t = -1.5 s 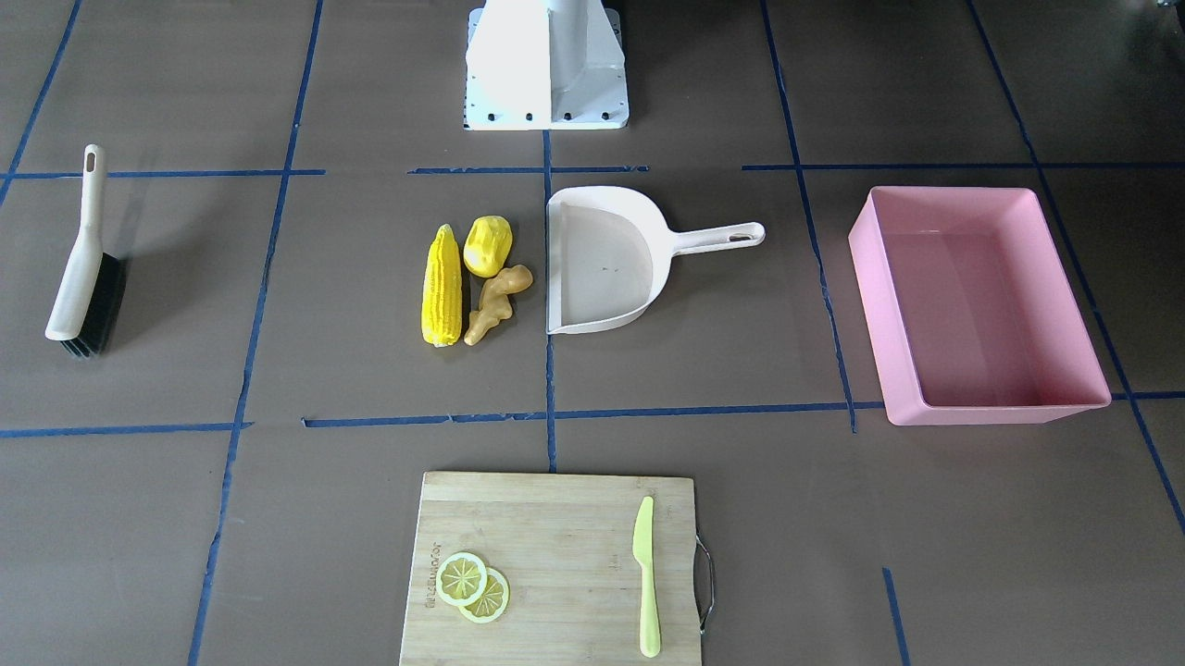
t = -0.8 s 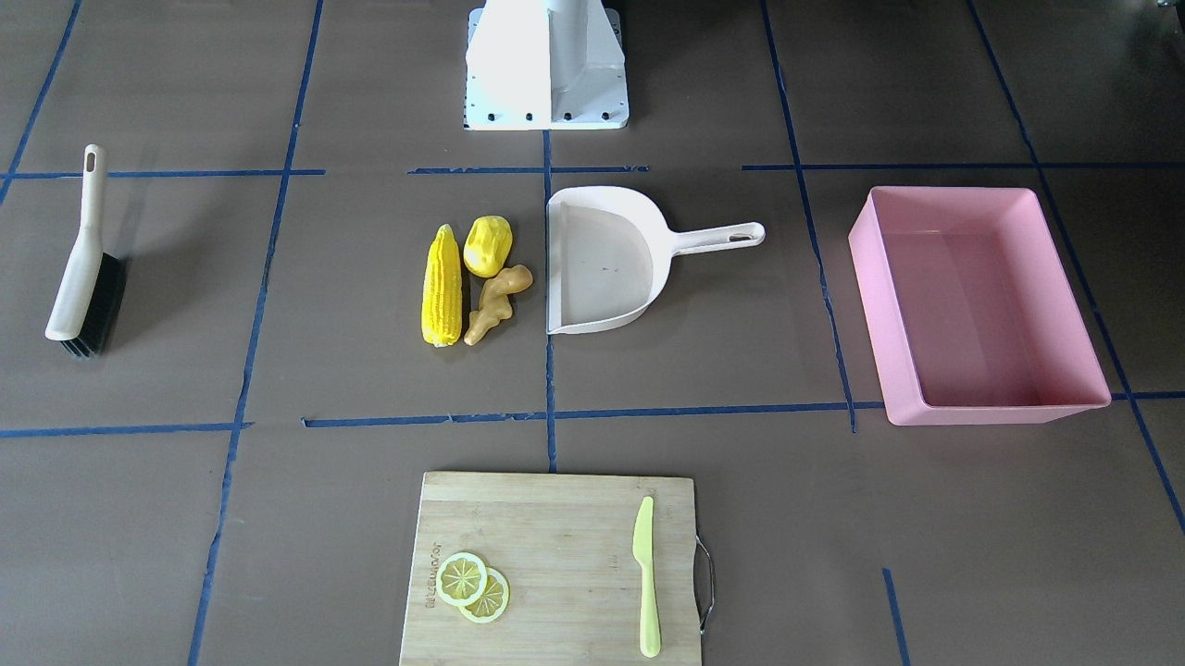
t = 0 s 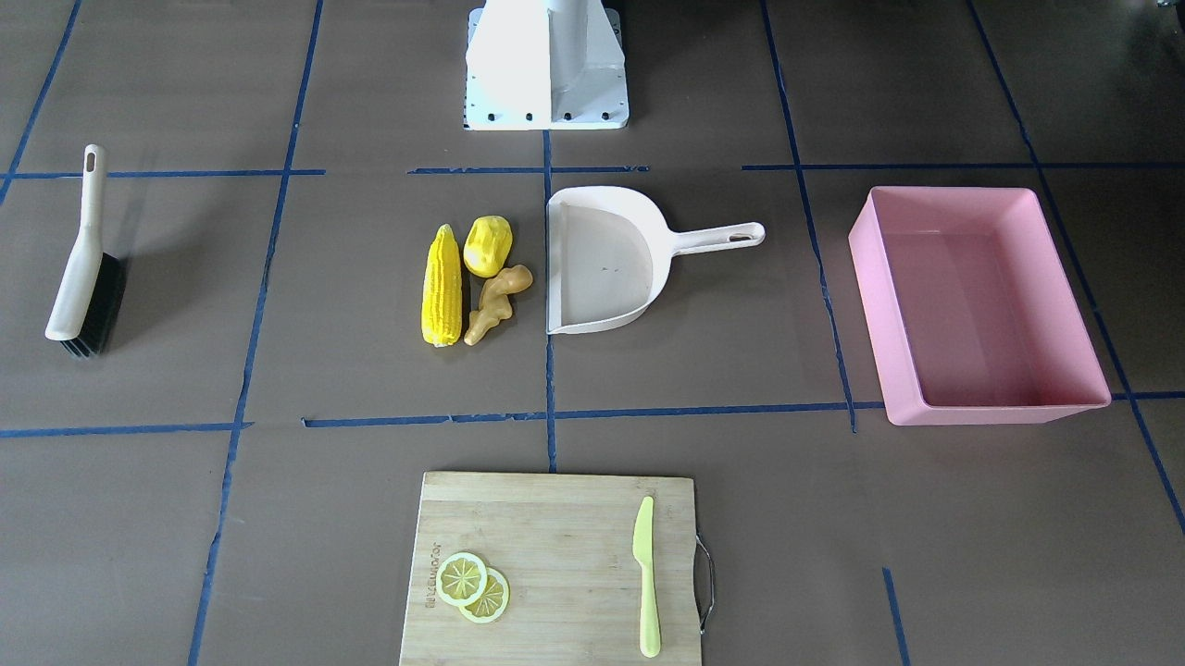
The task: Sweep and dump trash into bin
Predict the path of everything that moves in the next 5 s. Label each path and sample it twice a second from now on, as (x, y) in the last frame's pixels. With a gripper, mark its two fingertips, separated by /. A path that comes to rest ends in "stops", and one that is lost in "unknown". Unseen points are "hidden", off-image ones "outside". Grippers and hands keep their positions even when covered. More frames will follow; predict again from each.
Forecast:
white brush with black bristles: (83, 270) (83, 270) (83, 270) (83, 270) (83, 270) (83, 270) (106, 267) (136, 262) (171, 258) (221, 255) (271, 252)
robot's left gripper: outside outside outside outside outside outside/(1182, 229) outside/(1125, 246) (1084, 291)/(1012, 261) (905, 291)/(850, 241) (809, 271)/(779, 212) (759, 269)/(742, 214)
robot's right gripper: outside outside (51, 183)/outside (116, 194)/(47, 196) (134, 203)/(70, 202) (129, 199)/(67, 196) (126, 200)/(80, 197) (134, 193)/(116, 193) (197, 179)/(179, 181) (265, 181)/(247, 184) (305, 173)/(287, 177)

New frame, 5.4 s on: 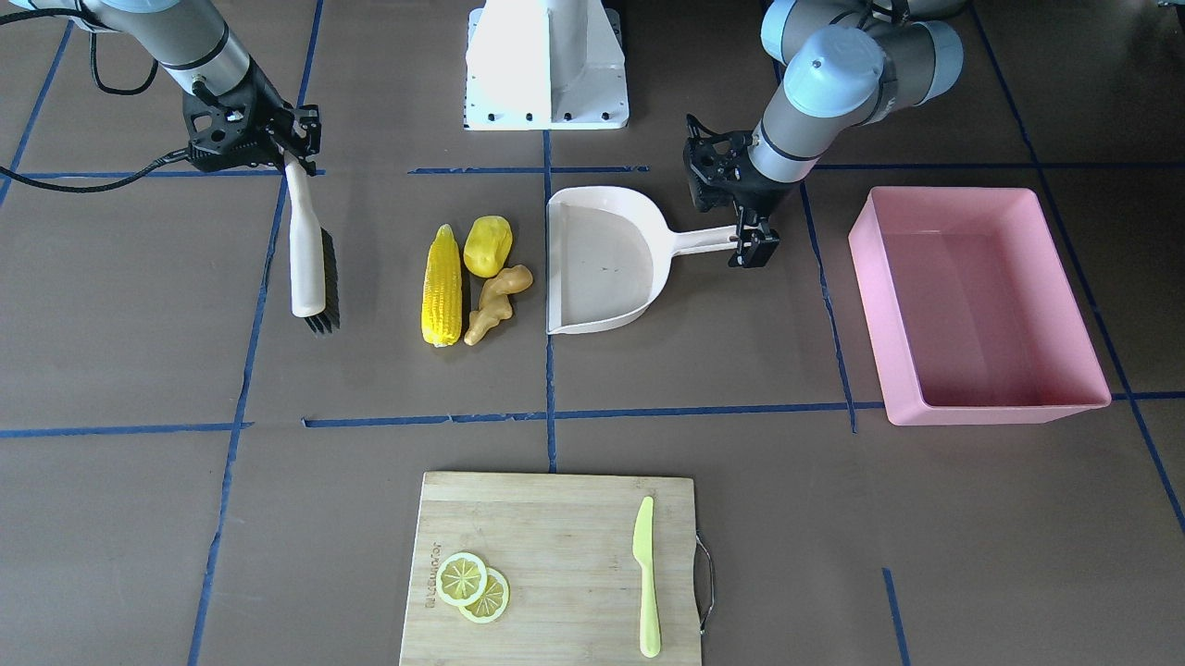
white brush with black bristles: (309, 250) (322, 248) (334, 246) (344, 250) (364, 249) (384, 248) (406, 248) (436, 248) (467, 248) (497, 248) (526, 249)
white dustpan: (622, 255) (622, 255) (622, 256) (624, 259) (621, 262) (619, 266) (615, 269) (610, 270) (604, 271) stops
yellow corn cob: (442, 289) (442, 289) (442, 289) (442, 289) (442, 289) (442, 289) (448, 288) (476, 286) (504, 283) (532, 282) (557, 286)
yellow lumpy potato: (487, 244) (487, 244) (487, 244) (487, 244) (487, 244) (487, 244) (491, 243) (513, 239) (535, 235) (557, 231) (578, 230)
tan ginger root: (496, 303) (496, 303) (496, 303) (496, 303) (496, 303) (496, 303) (503, 305) (534, 310) (566, 315) (594, 318) (605, 302)
robot's left gripper: (737, 262)/(724, 208) (724, 264)/(713, 212) (724, 256)/(717, 227) (725, 249)/(720, 230) (720, 249)/(715, 230) (719, 252)/(713, 233) (718, 253)/(712, 234) (711, 258)/(706, 239) (703, 259)/(697, 241) stops
robot's right gripper: (313, 173)/(294, 177) (320, 168)/(302, 173) (333, 167)/(315, 170) (341, 171)/(323, 175) (365, 174)/(347, 177) (390, 177)/(372, 179) (408, 167)/(390, 168) (433, 170)/(416, 172) (461, 168)/(444, 170) (501, 169)/(484, 171) (533, 169)/(516, 171)

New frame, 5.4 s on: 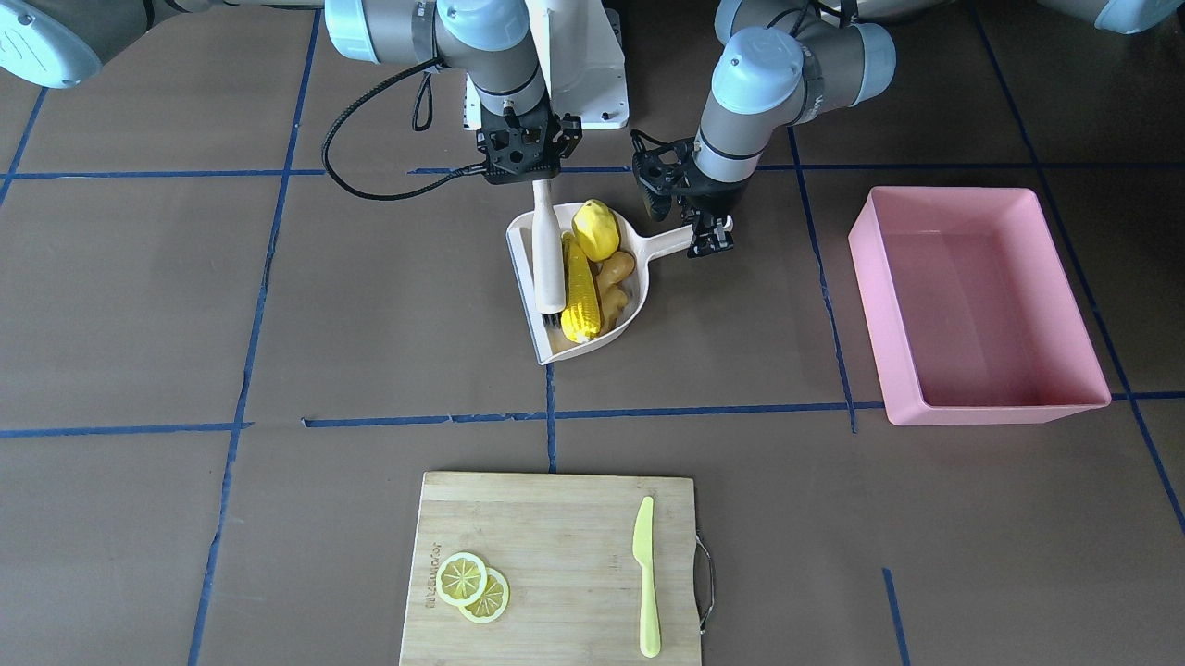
white brush with black bristles: (548, 250) (535, 242) (486, 241) (416, 244) (364, 259) (313, 275) (272, 285) (243, 290) (231, 289) (218, 287) (214, 287)
white dustpan: (592, 274) (586, 284) (587, 295) (592, 305) (727, 307) (867, 309) (997, 294) (1087, 278) (1113, 271) (1138, 264) (1114, 264)
yellow corn cob: (576, 289) (570, 303) (571, 314) (574, 323) (708, 326) (848, 329) (980, 314) (1042, 308) (989, 325) (937, 343) (913, 351)
yellow lumpy potato: (594, 229) (576, 240) (569, 250) (570, 260) (693, 262) (822, 262) (945, 251) (1012, 241) (984, 243) (957, 245) (943, 247)
tan ginger root: (613, 290) (609, 296) (612, 304) (620, 314) (755, 310) (895, 305) (1027, 285) (1092, 273) (1045, 281) (998, 289) (980, 292)
robot's left gripper: (696, 254)/(689, 236) (692, 251)/(683, 233) (682, 252)/(672, 234) (696, 260)/(683, 243) (787, 255)/(769, 239) (952, 235)/(929, 219) (1113, 195)/(1086, 182) outside/(1164, 169) outside outside outside
robot's right gripper: (551, 171)/(534, 173) (540, 159)/(522, 162) (526, 150)/(508, 152) (450, 146)/(429, 146) (381, 166)/(361, 165) (341, 182)/(320, 181) (304, 193)/(283, 191) (273, 200)/(252, 198) (257, 201)/(235, 199) (248, 198)/(226, 196) (247, 197)/(226, 195)

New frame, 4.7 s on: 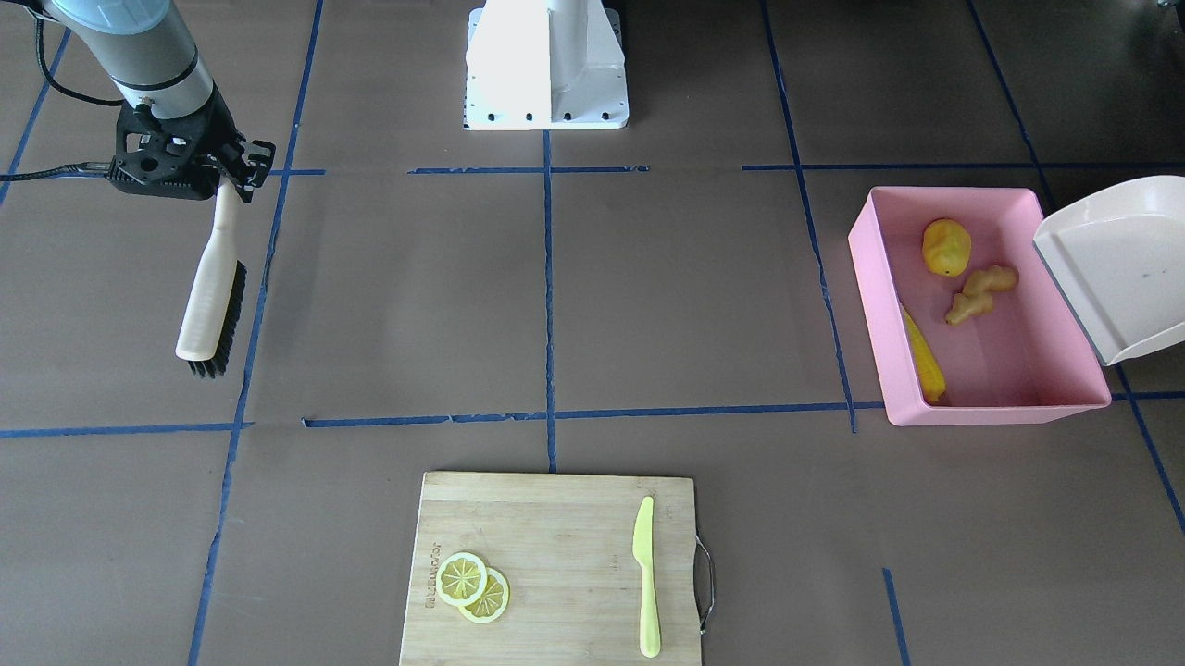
white brush with black bristles: (213, 287) (215, 287) (212, 284) (208, 280) (202, 277) (176, 270) (176, 270) (176, 270) (177, 270) (176, 270) (156, 272)
white dustpan: (1148, 261) (1093, 266) (964, 256) (828, 245) (703, 236) (661, 244) (648, 250) (635, 256) (626, 264) stops
robot's left gripper: outside outside (1147, 220)/(1125, 200) (920, 223)/(910, 201) (817, 227)/(814, 206) (767, 237)/(765, 216) (755, 242)/(752, 222) (735, 261)/(733, 242) (732, 270)/(731, 251) (734, 286)/(728, 241) (746, 277)/(733, 224)
robot's right gripper: (247, 197)/(226, 195) (248, 197)/(226, 195) (251, 197)/(230, 195) (249, 193)/(227, 191) (231, 186)/(209, 185) (204, 183)/(183, 182) (203, 183)/(182, 182) (204, 183)/(183, 182) (207, 183)/(186, 182) (208, 183)/(188, 182) (190, 180)/(169, 178)

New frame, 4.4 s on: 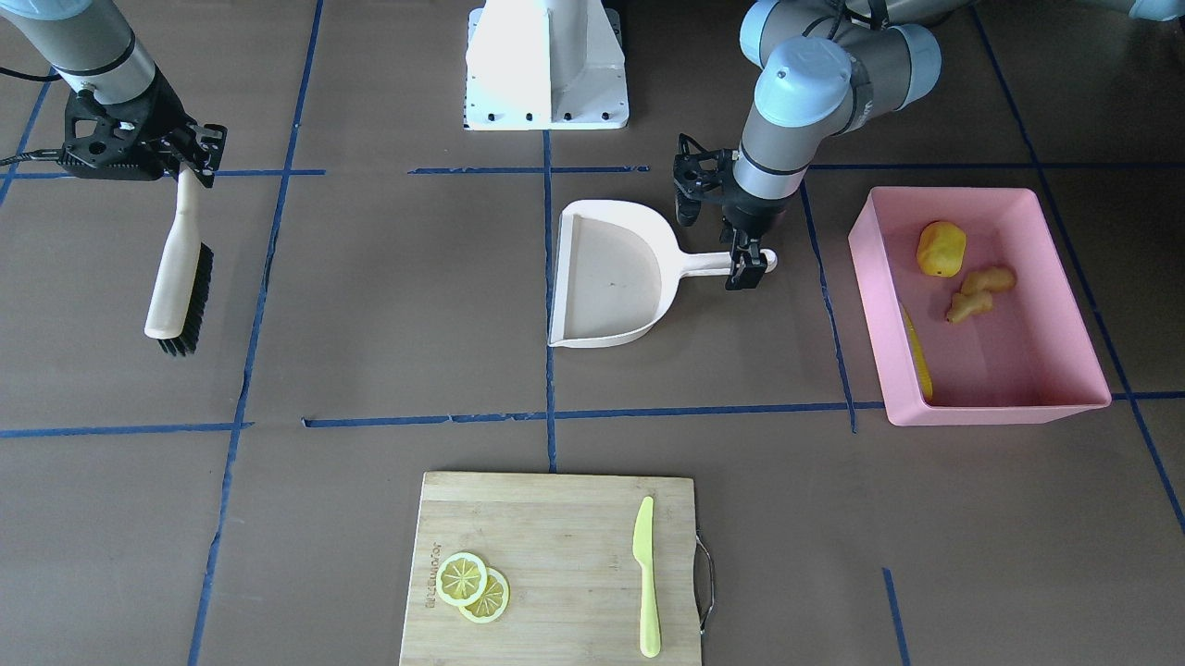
white brush with black bristles: (180, 270) (159, 271) (138, 273) (117, 274) (117, 274) (117, 274) (127, 265) stops
robot's left gripper: (733, 283)/(729, 247) (741, 281)/(729, 228) (799, 270)/(779, 217) (905, 276)/(868, 221) (943, 277)/(898, 223) (945, 278)/(900, 224) (952, 279)/(905, 225) (1097, 277)/(1025, 231) outside outside outside
robot's right gripper: (209, 183)/(188, 182) (195, 181)/(174, 179) (165, 184)/(144, 181) (149, 192)/(130, 191) (144, 191)/(125, 190) (146, 193)/(123, 191) (156, 192)/(111, 188) (129, 175)/(64, 171) (31, 185)/outside outside outside

